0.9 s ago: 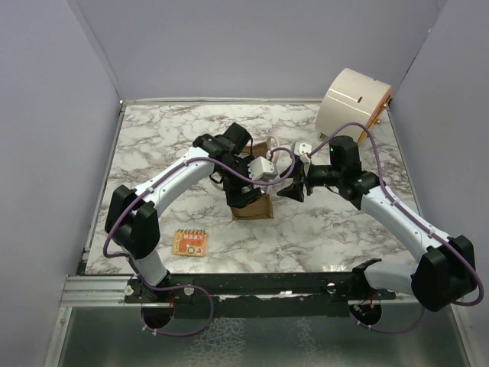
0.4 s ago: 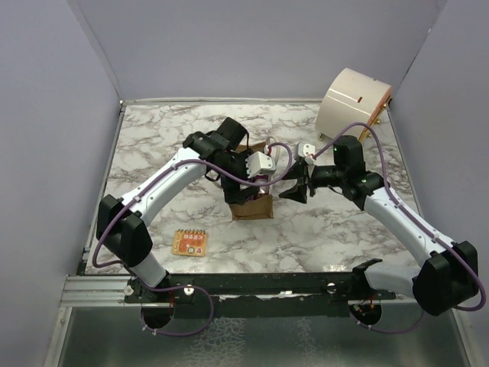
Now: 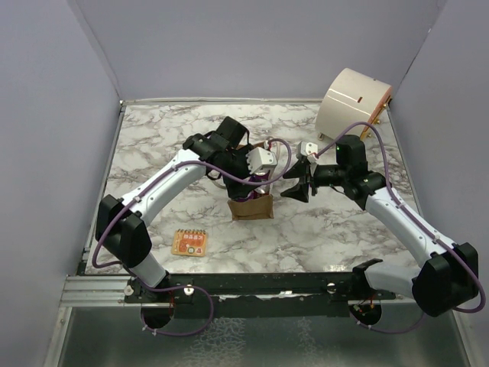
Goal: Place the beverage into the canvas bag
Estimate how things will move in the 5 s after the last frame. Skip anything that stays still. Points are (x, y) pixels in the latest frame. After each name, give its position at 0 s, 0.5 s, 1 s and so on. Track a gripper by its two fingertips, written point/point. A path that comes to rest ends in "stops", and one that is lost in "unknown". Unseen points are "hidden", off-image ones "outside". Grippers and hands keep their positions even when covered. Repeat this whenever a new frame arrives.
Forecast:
robot's left gripper: (242, 175)/(247, 196) (239, 176)/(245, 196) (238, 172)/(244, 193) (222, 142)/(236, 162) (166, 124)/(195, 137) (134, 124)/(168, 127) (126, 129)/(161, 132) (124, 139)/(159, 142) (126, 141)/(161, 145) (130, 143)/(163, 148) (131, 143)/(165, 148)
robot's right gripper: (281, 193)/(283, 177) (281, 193)/(283, 176) (284, 191)/(287, 172) (291, 178)/(303, 155) (317, 150)/(342, 136) (334, 136)/(365, 128) (343, 138)/(377, 128) (345, 148)/(380, 137) stops

